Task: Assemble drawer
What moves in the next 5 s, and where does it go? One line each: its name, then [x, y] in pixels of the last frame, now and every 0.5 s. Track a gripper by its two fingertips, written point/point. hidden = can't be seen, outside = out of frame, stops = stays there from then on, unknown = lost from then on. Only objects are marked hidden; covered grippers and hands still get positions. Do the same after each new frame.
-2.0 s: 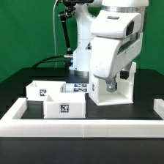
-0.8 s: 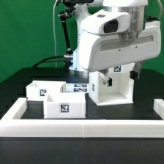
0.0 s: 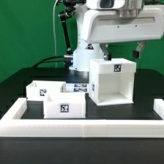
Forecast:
white drawer housing: [112, 81] [112, 81] [112, 81] [112, 81] [110, 82] [109, 82] [110, 83] [118, 89] [120, 91] [125, 96] [128, 97]
gripper: [111, 60]/[134, 58] [111, 60]/[134, 58] [116, 55]/[137, 53] [117, 63]/[137, 62] [121, 67]/[134, 66] [127, 67]/[128, 66] [127, 67]/[129, 67] [139, 72]/[140, 72] [141, 73]/[142, 73] [147, 78]/[149, 77] [150, 78]/[152, 78]

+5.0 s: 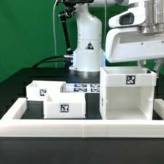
white drawer housing: [128, 97] [129, 96] [131, 95] [132, 95] [138, 95] [149, 99] [151, 99] stops
gripper: [150, 78]/[152, 78] [150, 80]/[152, 80] [150, 79]/[152, 79] [145, 81]/[147, 81] [145, 81]/[147, 81] [147, 85]/[148, 86] [150, 87]/[151, 87] [144, 78]/[157, 80] [140, 67]/[159, 66] [126, 68]/[156, 65] [112, 72]/[141, 66]

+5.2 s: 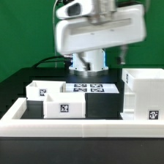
white drawer with knob: [65, 105] [65, 105] [65, 105] [65, 105] [65, 105] [66, 106] [71, 104] [75, 102] [80, 102] [86, 103] [96, 108]
gripper: [95, 71]/[122, 65] [79, 71]/[105, 66] [72, 86]/[97, 83] [71, 105]/[95, 102] [74, 108]/[93, 106] [83, 107]/[85, 107] [83, 107]/[85, 106] [87, 98]/[88, 97] [88, 99]/[89, 99] [85, 100]/[86, 99] [88, 104]/[88, 103]

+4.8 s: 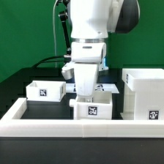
white drawer with knob: [93, 106] [99, 110] [104, 112] [111, 112] [118, 112] [120, 112] [119, 114] [119, 114] [119, 114] [121, 113] [125, 113]
gripper: [90, 103]/[90, 103] [93, 107]/[93, 106] [96, 109]/[96, 108] [101, 109]/[101, 108] [107, 109]/[107, 109] [110, 109]/[110, 109] [110, 110]/[108, 106] [107, 97]/[104, 90] [93, 101]/[91, 92] [94, 115]/[89, 104] [108, 118]/[104, 108]

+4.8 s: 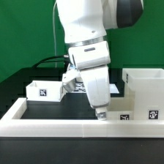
white drawer with knob: [122, 113] [129, 113] [131, 113] [132, 112] [132, 112] [140, 113] [142, 113] stops
gripper: [101, 118]/[97, 107] [104, 117]/[102, 108] [108, 118]/[105, 109] [112, 118]/[109, 110] [111, 118]/[109, 110] [125, 118]/[117, 109] [104, 118]/[101, 109] [73, 99]/[77, 93] [67, 85]/[72, 81] [63, 85]/[76, 81] [53, 78]/[74, 76]

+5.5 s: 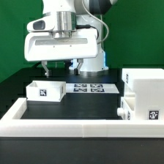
white drawer with knob: [46, 91] [46, 91] [46, 91] [46, 91] [47, 91] [60, 91] [78, 88] [84, 87] [85, 87] [94, 90] [100, 91]
gripper: [51, 77]/[74, 75] [48, 79]/[70, 78] [52, 88]/[73, 87] [54, 94]/[74, 93] [63, 94]/[65, 93] [71, 94]/[73, 94] [100, 86]/[101, 86] [94, 88]/[96, 87] [89, 87]/[90, 87] [90, 89]/[90, 88] [90, 90]/[90, 90]

